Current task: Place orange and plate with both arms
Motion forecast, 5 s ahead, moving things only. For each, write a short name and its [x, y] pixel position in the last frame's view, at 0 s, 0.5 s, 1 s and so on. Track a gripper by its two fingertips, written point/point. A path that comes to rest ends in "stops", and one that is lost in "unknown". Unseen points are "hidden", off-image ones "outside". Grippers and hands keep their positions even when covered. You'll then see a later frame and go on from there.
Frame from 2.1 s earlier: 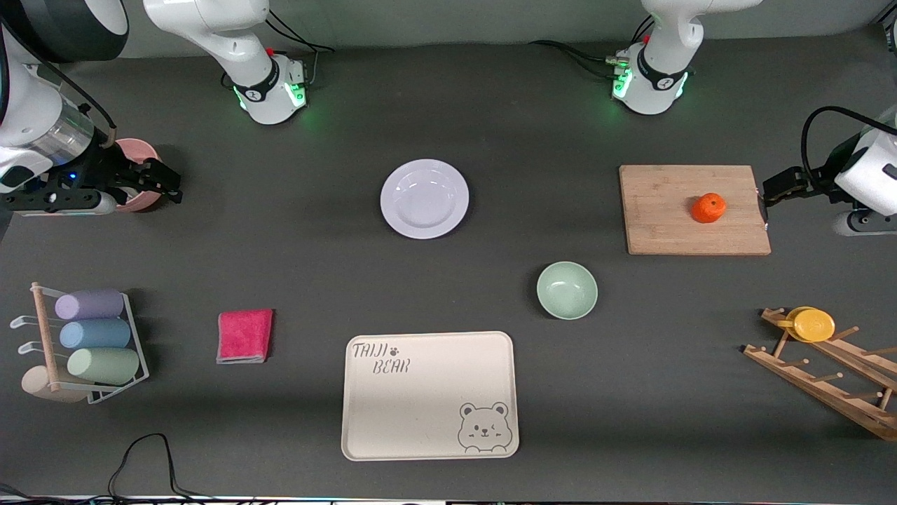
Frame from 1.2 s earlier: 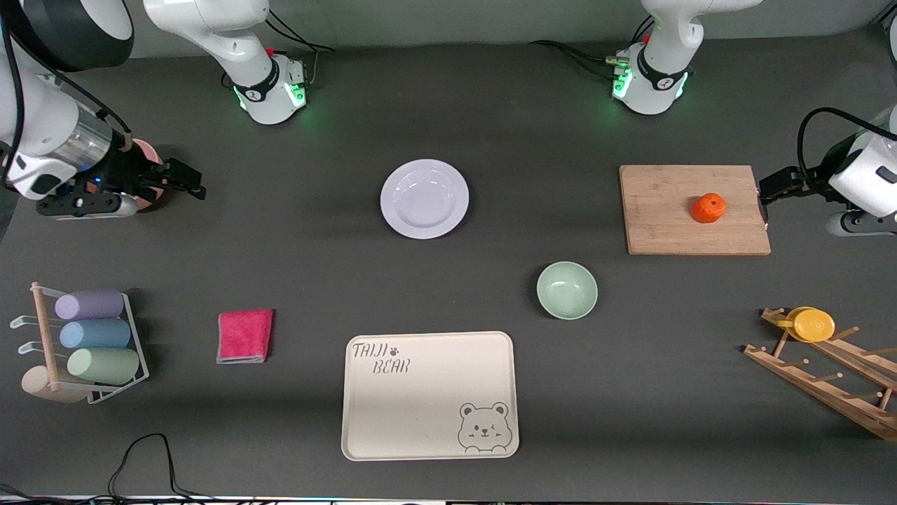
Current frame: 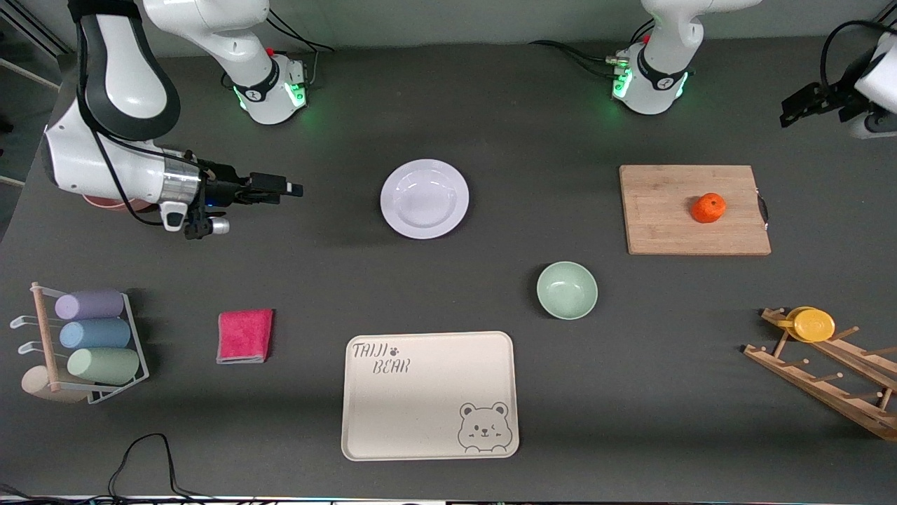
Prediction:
orange: [709, 208] [709, 208] [709, 208] [709, 208] [709, 208] [709, 208] [716, 205] [750, 191] [774, 175] [789, 160] [777, 148]
robot's left gripper: [786, 121]/[841, 116] [744, 171]/[789, 167] [722, 196]/[761, 193] [708, 204]/[745, 201] [693, 211]/[728, 208] [693, 209]/[720, 207] [695, 209]/[721, 207] [729, 191]/[759, 190] [785, 155]/[825, 154] [788, 150]/[831, 150] [769, 147]/[811, 145]
robot's right gripper: [280, 199]/[302, 192] [299, 196]/[315, 185] [311, 205]/[323, 195] [313, 205]/[323, 194] [321, 207]/[329, 195] [330, 211]/[336, 200] [334, 212]/[340, 201] [335, 214]/[341, 203] [333, 217]/[341, 207] stops

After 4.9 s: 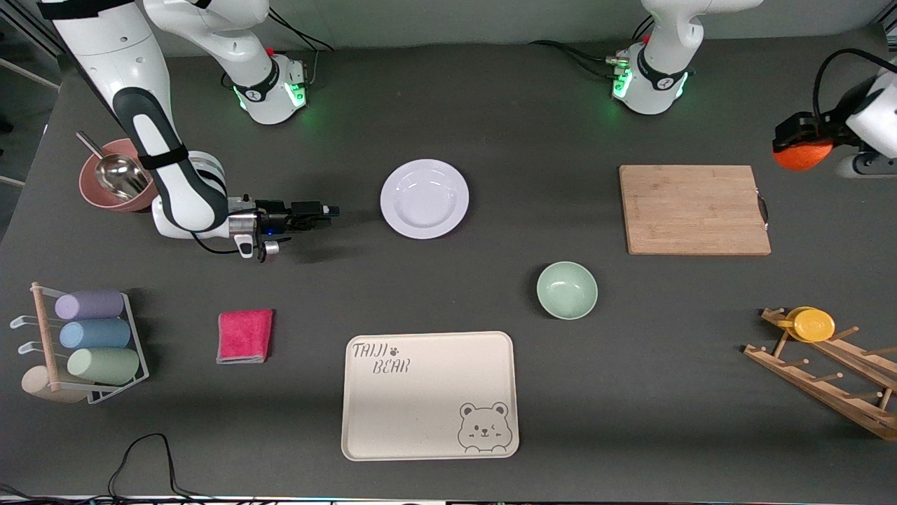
orange: [802, 149] [667, 148] [497, 165] hidden hidden hidden [426, 202] stops
robot's left gripper: [782, 147]/[824, 147] [645, 147]/[685, 142] [481, 172]/[513, 163] [426, 187]/[454, 179] [416, 202]/[442, 195] [413, 198]/[438, 192] [409, 200]/[442, 192] [419, 215]/[455, 206] [552, 261]/[599, 254] [675, 241]/[730, 236] [761, 220]/[818, 216]
robot's right gripper: [332, 221]/[340, 211] [331, 222]/[340, 212] [334, 221]/[343, 211] [335, 221]/[344, 211] [338, 220]/[348, 210] [338, 220]/[348, 210] [338, 220]/[348, 210] [338, 218]/[348, 208] [340, 217]/[351, 207] [350, 215]/[363, 204] [367, 210]/[381, 201]

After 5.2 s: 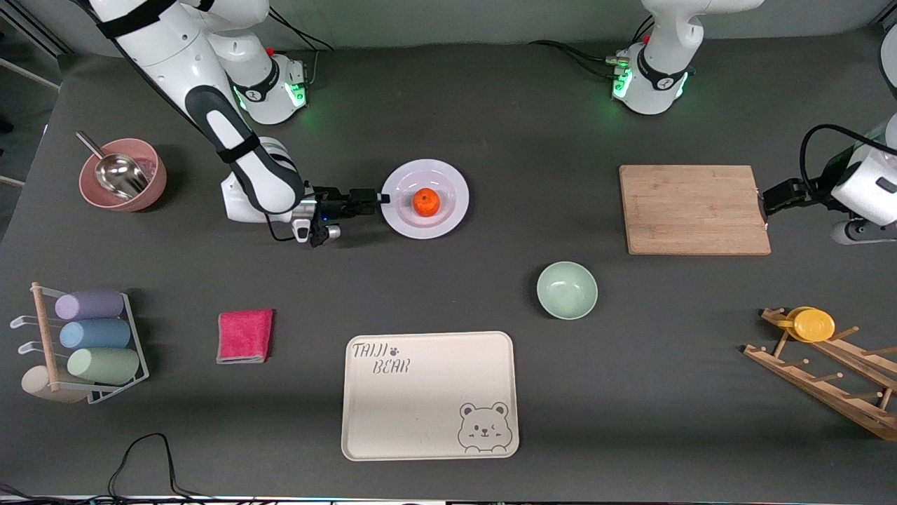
orange: [426, 202] [426, 202] [426, 202] [428, 208] [434, 231] [434, 284] [431, 343] [410, 388] [406, 401] [414, 402] [423, 404]
pale lavender plate: [425, 198] [425, 198] [425, 198] [428, 202] [434, 224] [434, 276] [432, 333] [410, 378] [406, 391] [415, 392] [425, 396]
robot's left gripper: [769, 210]/[826, 205] [760, 202]/[818, 197] [765, 197]/[823, 193] [769, 174]/[828, 169] [758, 175]/[817, 171] [763, 170]/[822, 166] [762, 169]/[819, 164] stops
robot's right gripper: [375, 208]/[390, 199] [383, 205]/[399, 196] [391, 203]/[400, 197] [397, 203]/[399, 202] [401, 220]/[403, 220] [409, 252]/[411, 251] [396, 321]/[398, 321] [366, 380]/[367, 380] [372, 383]/[374, 383] [376, 381]/[385, 383] [356, 391]/[379, 390]

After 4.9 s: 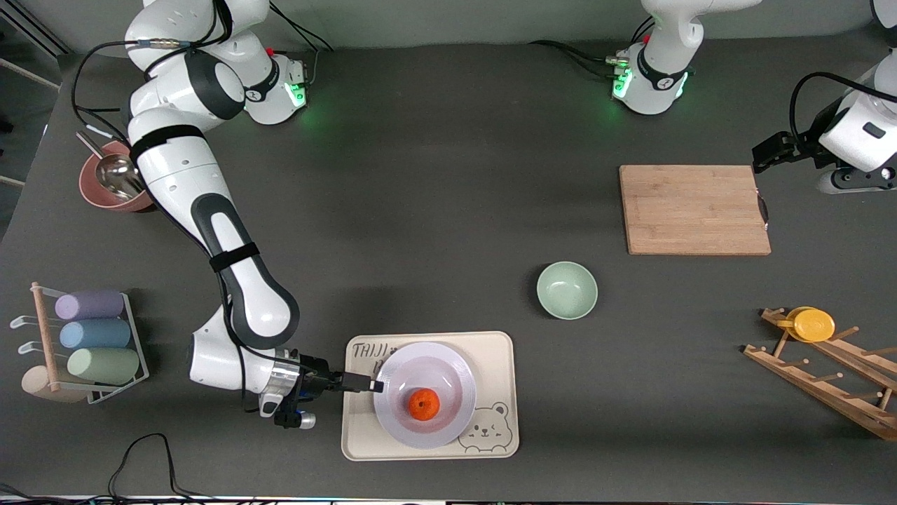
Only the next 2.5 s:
robot's left gripper: [758, 168]/[815, 163] [762, 167]/[820, 162] [777, 166]/[839, 161] [775, 170]/[837, 165] [770, 175]/[831, 171] [776, 189]/[837, 185]
robot's right gripper: [360, 389]/[382, 388] [329, 389]/[359, 379] [274, 342]/[313, 330] [153, 266]/[202, 262] [120, 202]/[167, 202] [128, 186]/[174, 185]

